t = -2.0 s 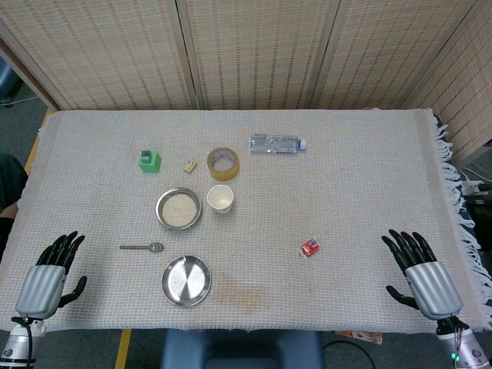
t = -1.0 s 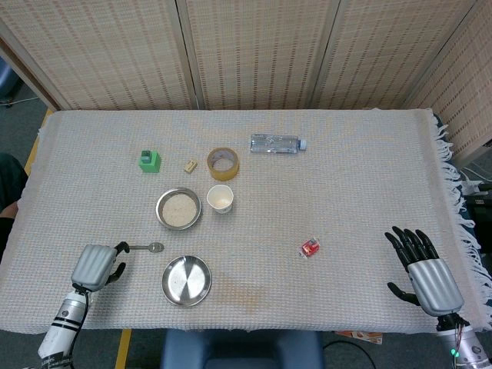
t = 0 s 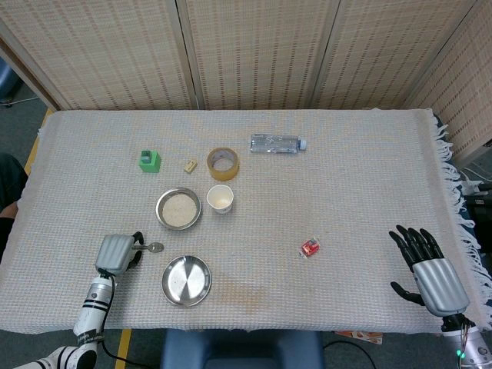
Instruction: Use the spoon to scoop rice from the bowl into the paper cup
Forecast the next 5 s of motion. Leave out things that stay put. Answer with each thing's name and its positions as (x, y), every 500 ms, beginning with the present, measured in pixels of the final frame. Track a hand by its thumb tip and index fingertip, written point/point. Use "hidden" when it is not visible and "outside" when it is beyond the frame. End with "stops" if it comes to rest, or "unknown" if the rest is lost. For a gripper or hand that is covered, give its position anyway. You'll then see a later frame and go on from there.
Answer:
metal spoon: (143, 248) (143, 248) (141, 247) (139, 245) (139, 235) (153, 217) (153, 202) (159, 198) (162, 202) (163, 207) (163, 208)
left robot hand: (140, 251)/(141, 243) (139, 249)/(139, 243) (135, 249)/(136, 243) (132, 247)/(133, 241) (132, 237)/(133, 230) (145, 218)/(147, 211) (154, 203)/(155, 196) (162, 200)/(164, 194) (167, 205)/(169, 199) (169, 209)/(171, 202) (167, 210)/(170, 203)
right robot hand: (391, 283)/(390, 232) (391, 283)/(390, 232) (391, 283)/(389, 232) (390, 283)/(388, 233) (390, 285)/(387, 234) (390, 287)/(386, 236) (390, 288)/(386, 237) (388, 290)/(384, 239) stops

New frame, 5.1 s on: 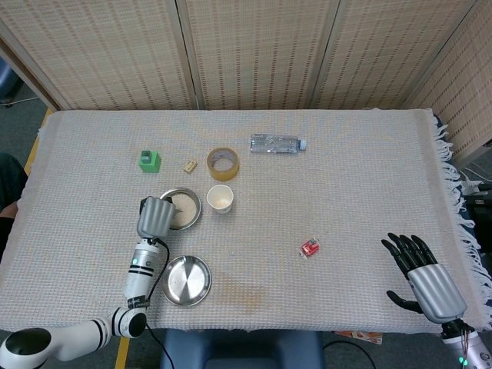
metal spoon: (163, 208) (160, 209) (158, 206) (165, 204) (186, 200) (201, 199) (203, 195) (205, 193) (208, 191) stops
left robot hand: (167, 210)/(170, 203) (158, 209)/(160, 202) (150, 208)/(151, 201) (156, 207)/(158, 200) (178, 204)/(180, 195) (192, 202)/(194, 195) (197, 197)/(199, 191) (204, 193)/(207, 186) (211, 193)/(213, 185) (214, 194)/(217, 188) (218, 196)/(221, 191)
right robot hand: (387, 292)/(382, 241) (387, 292)/(381, 241) (387, 292)/(381, 241) (386, 293)/(381, 241) (389, 291)/(384, 239) (391, 290)/(387, 238) stops

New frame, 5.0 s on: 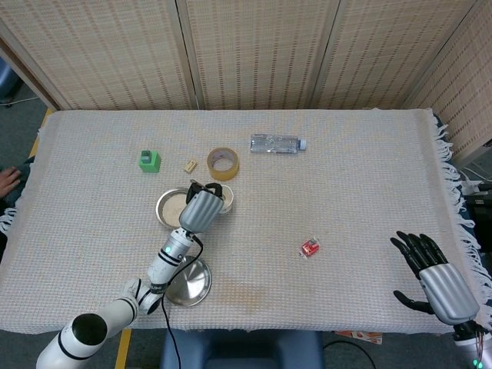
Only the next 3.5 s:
metal spoon: (210, 191) (212, 192) (208, 187) (203, 196) (193, 238) (193, 275) (188, 275) (187, 275)
left robot hand: (218, 196)/(221, 191) (221, 199)/(224, 194) (214, 192)/(217, 188) (200, 198)/(202, 191) (184, 240)/(188, 230) (186, 277)/(191, 266) (184, 277)/(189, 266) (161, 277)/(168, 245)
right robot hand: (394, 291)/(391, 239) (393, 293)/(389, 240) (393, 293)/(389, 241) (391, 295)/(387, 242) (388, 298)/(382, 246) (386, 302)/(378, 249) (387, 303)/(379, 250) (390, 299)/(384, 246)

